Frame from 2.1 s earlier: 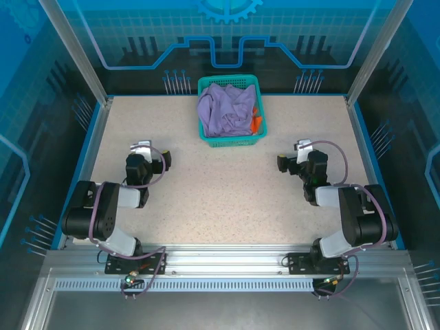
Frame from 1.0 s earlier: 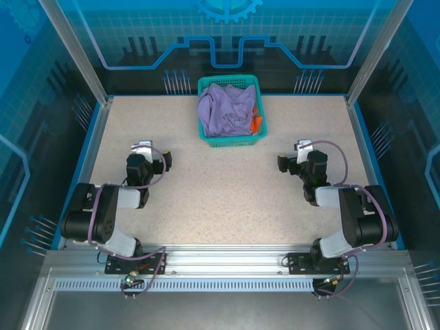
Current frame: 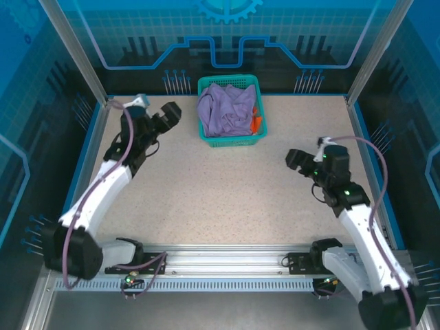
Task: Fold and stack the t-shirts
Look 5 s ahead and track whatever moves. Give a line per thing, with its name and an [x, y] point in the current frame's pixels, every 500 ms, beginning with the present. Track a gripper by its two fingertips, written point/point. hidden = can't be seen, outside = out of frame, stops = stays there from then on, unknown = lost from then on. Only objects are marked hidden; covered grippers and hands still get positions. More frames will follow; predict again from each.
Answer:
purple t-shirt: [226, 111] [226, 111] [226, 111] [224, 111] [219, 112] [215, 113] [202, 129] [187, 148] [172, 167] [169, 171] [169, 171]
green plastic basket: [232, 111] [232, 111] [232, 111] [232, 111] [232, 111] [232, 111] [231, 111] [231, 111] [230, 111] [271, 120] [317, 130]
orange t-shirt: [233, 113] [233, 113] [233, 113] [233, 113] [233, 113] [233, 113] [232, 113] [231, 112] [229, 112] [268, 121] [313, 130]
robot's left gripper: [157, 120]/[175, 107] [205, 121]/[226, 116] [217, 116]/[237, 116] [229, 115]/[230, 115] [227, 71]/[227, 71] [200, 61]/[200, 61] [138, 98]/[138, 98] [134, 130]/[134, 130] [156, 151]/[157, 151] [163, 151]/[164, 151] [167, 152]/[167, 152]
robot's right gripper: [291, 153]/[310, 160] [238, 168]/[257, 166] [244, 164]/[263, 164] [246, 162]/[264, 163] [245, 164]/[263, 165] [244, 162]/[262, 164] [244, 162]/[263, 164] [252, 145]/[270, 156] [240, 134]/[252, 143] [275, 139]/[276, 140] [345, 160]/[346, 161]

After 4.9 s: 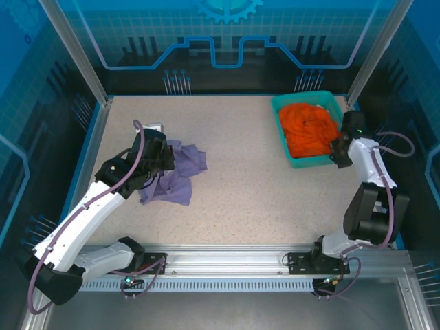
purple t-shirt: [169, 171] [169, 171] [169, 171] [169, 171] [170, 171] [170, 172] [168, 172] [168, 173] [168, 173] [178, 168] [205, 158]
green plastic basket: [312, 129] [329, 127] [334, 119] [338, 116] stops
orange t-shirt: [308, 130] [325, 127] [330, 120] [333, 117] stops
robot's left gripper: [166, 152]/[166, 152] [167, 152]/[167, 152] [168, 152]/[168, 152] [170, 152]/[170, 152] [177, 153]/[178, 153] [115, 160]/[135, 148] [153, 186]/[171, 176] [165, 194]/[181, 185] [165, 189]/[178, 178] [168, 177]/[168, 177] [177, 129]/[178, 129]
robot's right gripper: [337, 156]/[338, 158] [354, 157]/[355, 159] [357, 150]/[358, 152] [358, 135]/[361, 151] [319, 121]/[333, 141] [233, 159]/[251, 161] [201, 165]/[216, 165] [195, 166]/[205, 166] [197, 166]/[202, 166] [206, 169]/[206, 169] [247, 127]/[247, 127]

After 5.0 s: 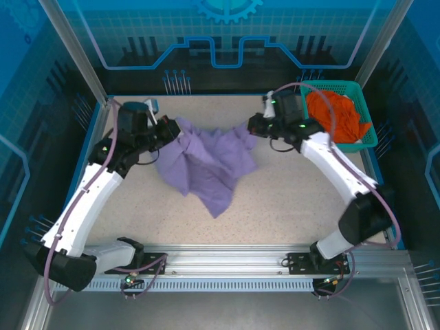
purple t-shirt: [205, 158] [220, 140] [228, 127] [227, 132] [224, 146] [220, 159] [220, 163] [219, 155] [216, 149] stops
robot's left gripper: [177, 128]/[178, 127] [183, 93]/[183, 92] [183, 61]/[184, 61] [144, 168]/[152, 152] [174, 196]/[189, 185] [177, 208]/[190, 199] [173, 197]/[173, 196] [169, 151]/[169, 151] [160, 140]/[171, 127] [178, 195]/[192, 187] [176, 202]/[184, 197]
robot's right gripper: [248, 126]/[248, 126] [290, 110]/[290, 110] [313, 90]/[313, 90] [279, 175]/[284, 177] [277, 173]/[291, 179] [253, 193]/[266, 195] [243, 206]/[254, 208] [243, 209]/[250, 210] [247, 186]/[259, 191] [265, 191]/[279, 196] [265, 195]/[276, 200]

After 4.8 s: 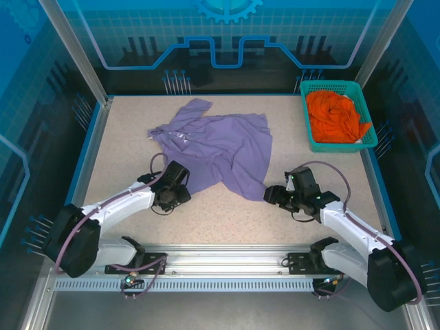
purple t-shirt: [216, 149] [216, 149] [216, 149] [216, 149] [216, 149] [215, 148] [211, 144] [206, 140] [211, 127] [216, 135] [221, 144]
robot's left gripper: [173, 203]/[184, 198] [177, 200]/[183, 196] [178, 198]/[178, 197] [176, 192]/[176, 192] [175, 192]/[175, 192] [173, 188]/[173, 188] [164, 168]/[164, 168] [154, 127]/[155, 127] [164, 54]/[164, 54] [129, 71]/[129, 71] [155, 126]/[155, 125]
robot's right gripper: [266, 196]/[277, 200] [264, 194]/[275, 199] [268, 197]/[278, 201] [269, 199]/[276, 201] [271, 198]/[272, 199] [273, 196]/[273, 196] [276, 177]/[276, 177] [288, 133]/[288, 133] [290, 66]/[290, 67] [315, 86]/[315, 86] [301, 117]/[301, 117]

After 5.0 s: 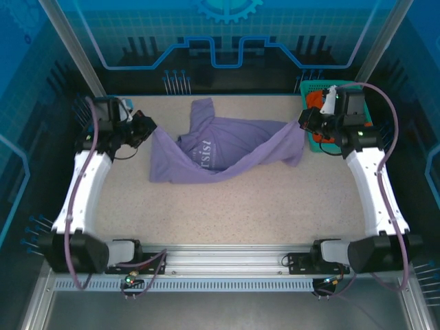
purple t-shirt: [221, 144] [225, 141] [229, 137] [226, 148] [223, 157] [222, 157] [221, 157] [220, 157] [217, 157] [212, 156] [212, 156]
robot's left gripper: [155, 125]/[155, 125] [159, 44]/[159, 44] [138, 91]/[138, 91] [126, 181]/[137, 169] [173, 133]/[185, 127] [176, 123]/[184, 117] [183, 121]/[188, 116] [182, 122]/[182, 122] [149, 122]/[149, 122] [137, 125]/[144, 117] [140, 144]/[151, 131]
robot's right gripper: [301, 117]/[301, 117] [293, 55]/[293, 56] [300, 103]/[300, 103] [295, 193]/[305, 198] [270, 183]/[277, 185] [254, 186]/[262, 188] [253, 188]/[261, 189] [259, 193]/[266, 195] [262, 195]/[270, 197] [264, 195]/[274, 198] [262, 186]/[274, 190]

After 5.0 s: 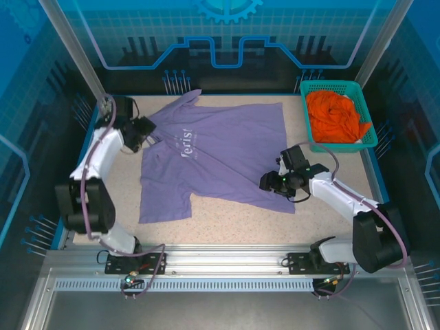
purple t-shirt: [212, 156] [212, 156] [212, 156] [212, 157] [212, 159] [214, 162] [214, 162] stops
robot's left gripper: [140, 143]/[151, 130] [148, 204]/[163, 191] [144, 226]/[156, 214] [143, 227]/[148, 222] [148, 225]/[148, 225] [148, 226]/[148, 226] [146, 226]/[146, 226] [146, 226]/[146, 226] [146, 225]/[146, 225] [147, 230]/[148, 230] [145, 227]/[145, 226]
robot's right gripper: [262, 186]/[274, 190] [264, 196]/[276, 200] [270, 197]/[281, 203] [275, 197]/[286, 203] [277, 196]/[287, 203] [282, 203]/[293, 211] [291, 206]/[300, 212] [292, 218]/[299, 222] [297, 220]/[297, 220] [300, 216]/[300, 216] [301, 214]/[301, 214]

